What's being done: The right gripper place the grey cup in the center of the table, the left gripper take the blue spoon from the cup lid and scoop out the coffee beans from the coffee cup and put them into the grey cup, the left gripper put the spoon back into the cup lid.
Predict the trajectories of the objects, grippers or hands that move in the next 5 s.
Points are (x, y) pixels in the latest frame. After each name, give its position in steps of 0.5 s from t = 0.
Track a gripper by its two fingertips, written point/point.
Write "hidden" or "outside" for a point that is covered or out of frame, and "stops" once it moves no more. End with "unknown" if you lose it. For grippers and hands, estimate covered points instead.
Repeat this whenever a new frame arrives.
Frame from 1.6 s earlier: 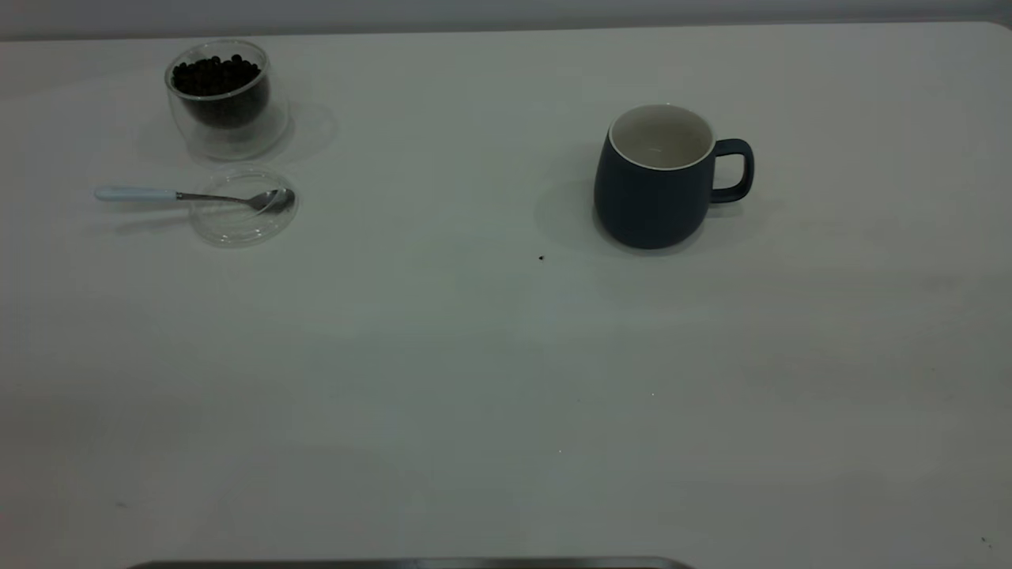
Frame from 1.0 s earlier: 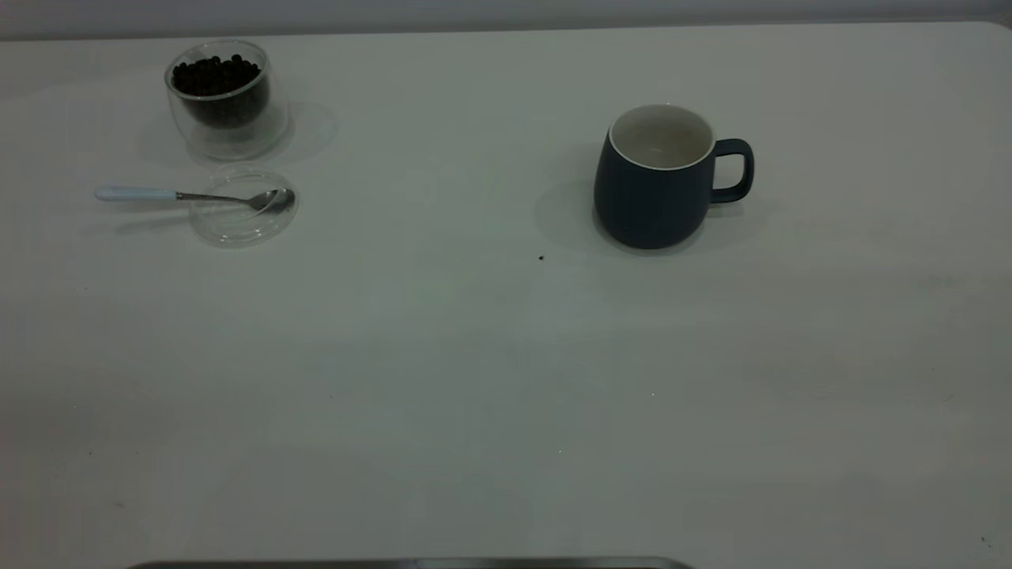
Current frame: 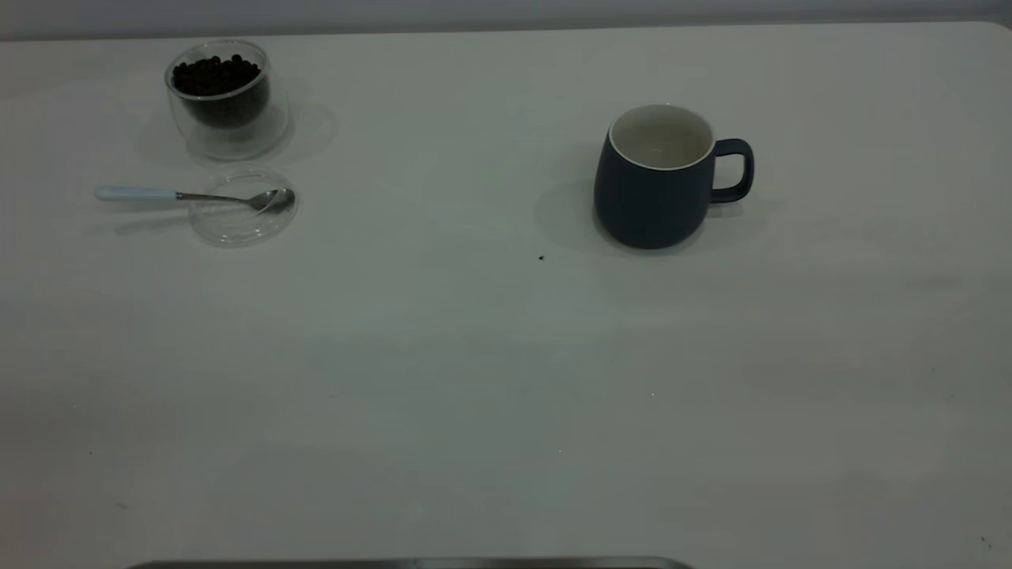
right gripper: outside outside outside outside outside outside outside (802, 80)/(806, 98) (769, 114)/(772, 132) (737, 148)/(737, 166) (696, 176)/(696, 194)

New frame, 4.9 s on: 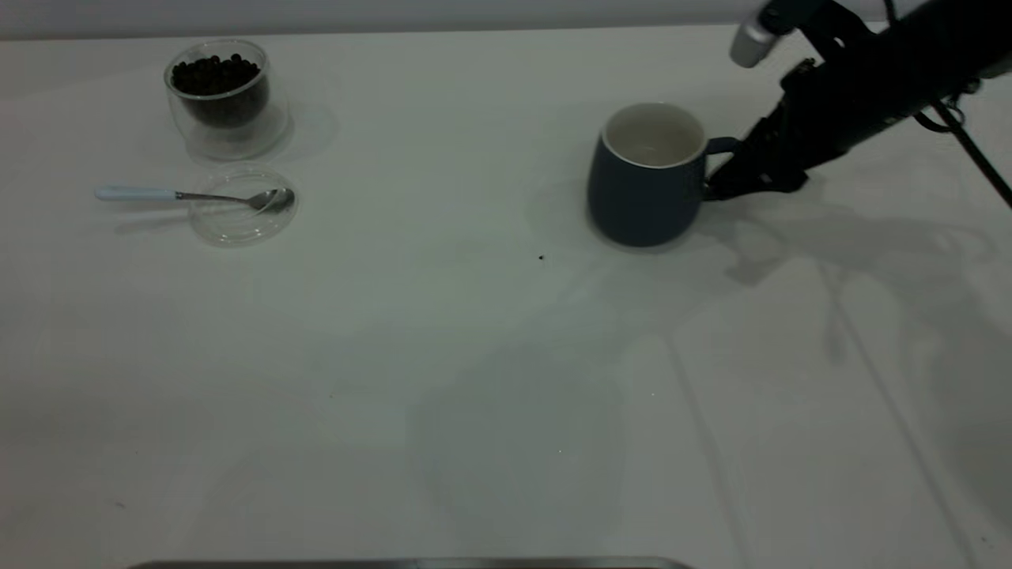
dark grey mug: (656, 174) (582, 164) (508, 155) (483, 155) (493, 149) stops
right gripper: (710, 177)/(708, 194) (622, 173)/(629, 192) (534, 169)/(549, 190) (516, 173)/(529, 194) (573, 125)/(586, 145) outside outside outside outside outside outside

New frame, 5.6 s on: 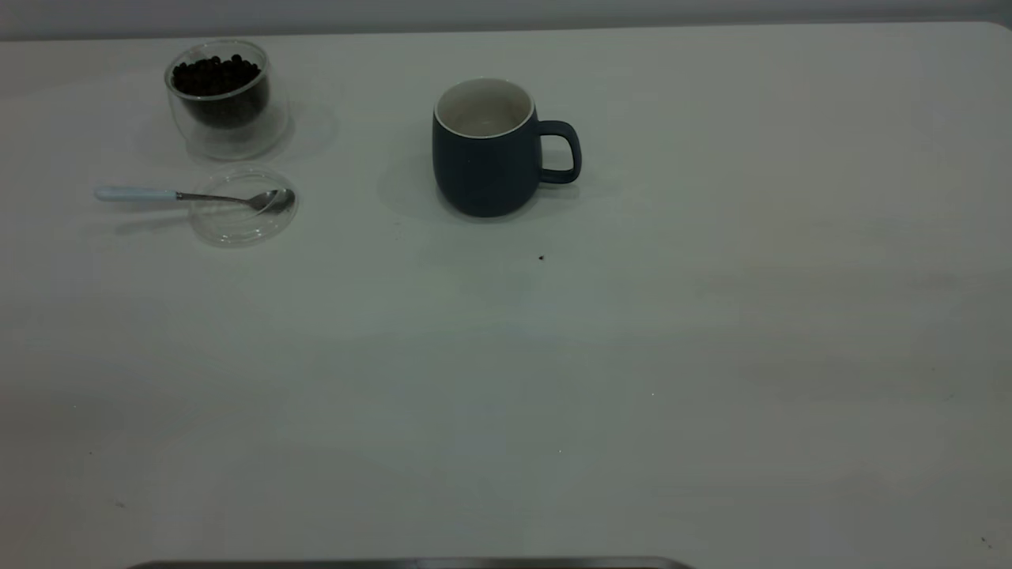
left gripper: outside outside outside outside outside outside (74, 155)/(46, 178) (136, 164)/(103, 189) (136, 165)/(109, 192) (120, 158)/(102, 187) (112, 161)/(101, 191)

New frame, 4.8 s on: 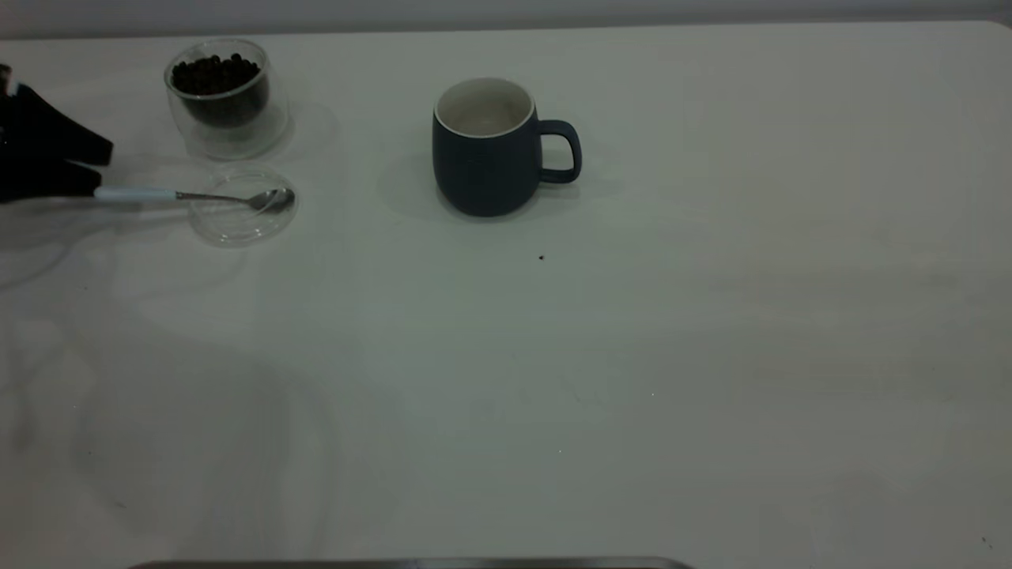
blue-handled spoon: (198, 198) (198, 198) (198, 198) (198, 198) (198, 197) (200, 192) (201, 189) (189, 176) (168, 155) (160, 136) (176, 65)
left gripper: (109, 153)/(98, 183) (117, 179)/(106, 209) (137, 183)/(127, 213) (155, 182)/(145, 211) (163, 187)/(154, 212) (165, 187)/(159, 205) (166, 186)/(162, 199) (155, 170)/(151, 182) (132, 144)/(128, 157) (123, 122)/(119, 135) (137, 49)/(132, 61)

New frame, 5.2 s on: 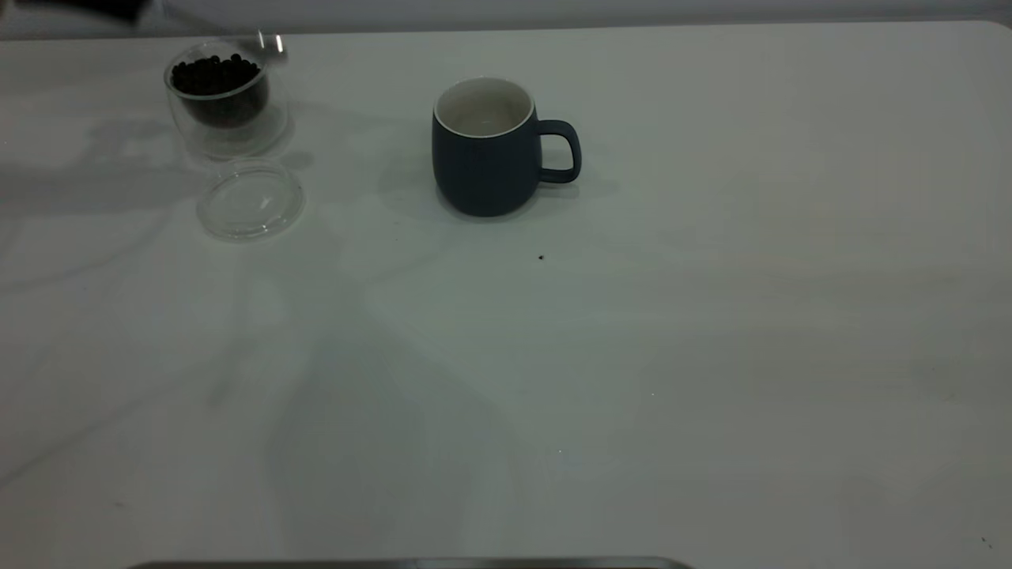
blue-handled spoon: (188, 21) hidden hidden (91, 31) (143, 46) (154, 70) (160, 84) (162, 81) (142, 69) (133, 51) (138, 39)
left gripper: (147, 3)/(141, 14) outside outside (39, 20)/(36, 35) (112, 42)/(109, 56) (126, 65)/(122, 79) (134, 80)/(130, 93) (137, 78)/(132, 91) (116, 66)/(112, 80) (99, 49)/(98, 65) (100, 37)/(100, 53)

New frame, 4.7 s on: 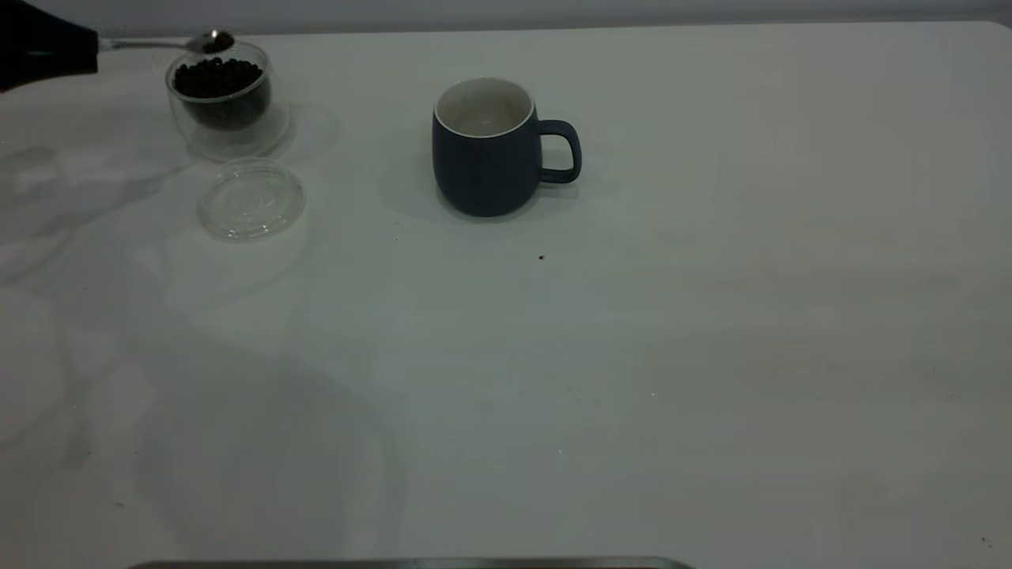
blue-handled spoon: (134, 44) (142, 37) (212, 44) (282, 51) (338, 59) (373, 65) (409, 74) (400, 74) (404, 58) (408, 43) hidden
left gripper: (96, 43)/(96, 58) (104, 35)/(104, 51) (174, 41)/(173, 56) (245, 46)/(242, 62) (302, 51)/(297, 67) (337, 56)/(332, 72) (376, 65)/(370, 81) (372, 68)/(365, 83) (372, 53)/(365, 68) (372, 38)/(365, 52) outside

